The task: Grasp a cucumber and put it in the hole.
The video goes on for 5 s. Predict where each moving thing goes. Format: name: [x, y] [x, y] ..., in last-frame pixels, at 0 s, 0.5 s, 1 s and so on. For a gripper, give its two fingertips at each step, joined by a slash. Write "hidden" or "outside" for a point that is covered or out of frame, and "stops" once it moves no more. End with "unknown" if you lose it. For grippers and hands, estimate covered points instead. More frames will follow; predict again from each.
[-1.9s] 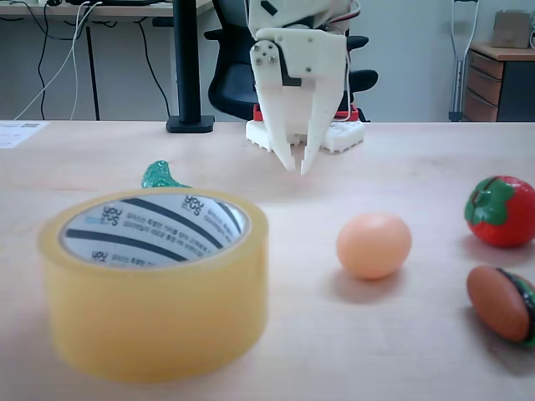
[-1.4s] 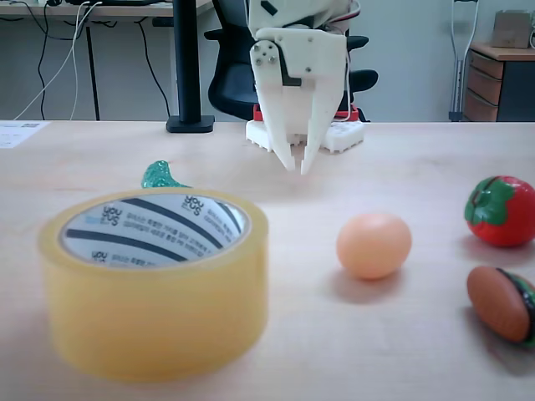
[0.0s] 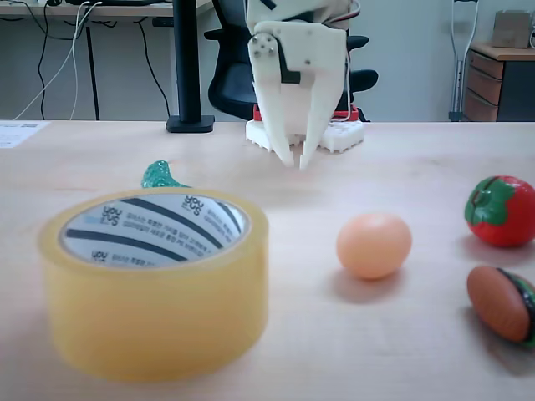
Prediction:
green toy cucumber: [173, 189] [173, 189] [173, 189] [173, 189] [173, 189] [173, 189] [173, 189] [175, 189] [179, 189] [182, 189] [175, 176]
white robot gripper: [290, 165]/[303, 168] [249, 103]/[263, 109] [208, 87]/[223, 94] [151, 114]/[198, 128] [105, 111]/[205, 132] [138, 153]/[236, 159] [145, 188]/[243, 185] [148, 198]/[233, 194] [152, 203]/[220, 199] [156, 208]/[208, 204] [150, 198]/[197, 194]

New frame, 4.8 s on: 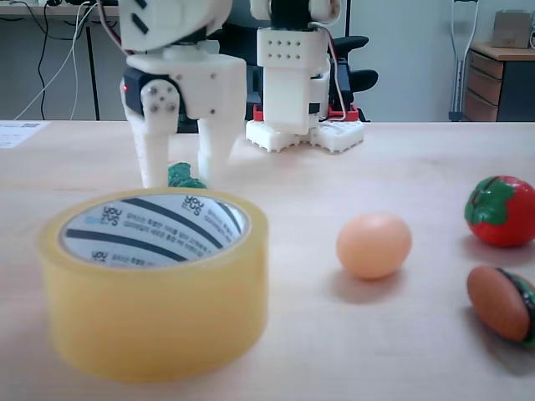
green toy cucumber: [185, 188] [160, 157] [128, 83] [156, 38] [174, 78] [152, 179] [144, 250] [153, 267] stops
white robot gripper: [158, 208]/[207, 204] [137, 182]/[181, 180] [101, 109]/[148, 116] [120, 66]/[178, 76] [113, 68]/[201, 87] [44, 79]/[191, 118] [1, 67]/[185, 136] [0, 41]/[188, 124] [43, 35]/[204, 84] [152, 15]/[234, 28] [224, 55]/[260, 60]

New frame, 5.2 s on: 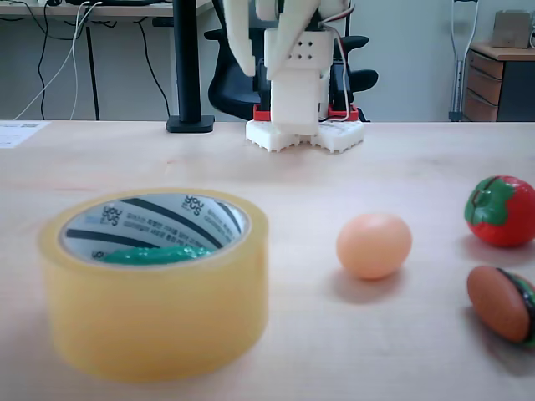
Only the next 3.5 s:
white robot gripper: [250, 74]/[270, 79] [270, 120]/[282, 125] [273, 148]/[285, 153] [273, 163]/[285, 168] stops

